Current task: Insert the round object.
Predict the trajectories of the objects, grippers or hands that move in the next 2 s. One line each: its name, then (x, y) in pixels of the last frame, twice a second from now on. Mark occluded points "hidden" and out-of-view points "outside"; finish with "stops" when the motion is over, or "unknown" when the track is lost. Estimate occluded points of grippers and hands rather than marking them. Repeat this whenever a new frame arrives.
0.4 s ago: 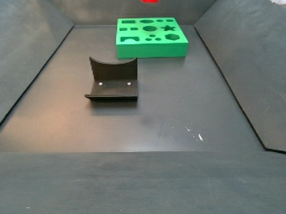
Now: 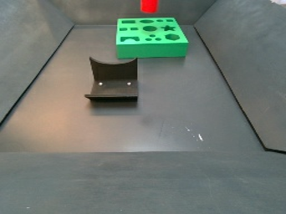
red cylinder peg: (149, 5) (151, 10) (150, 12) (149, 13) (149, 14)

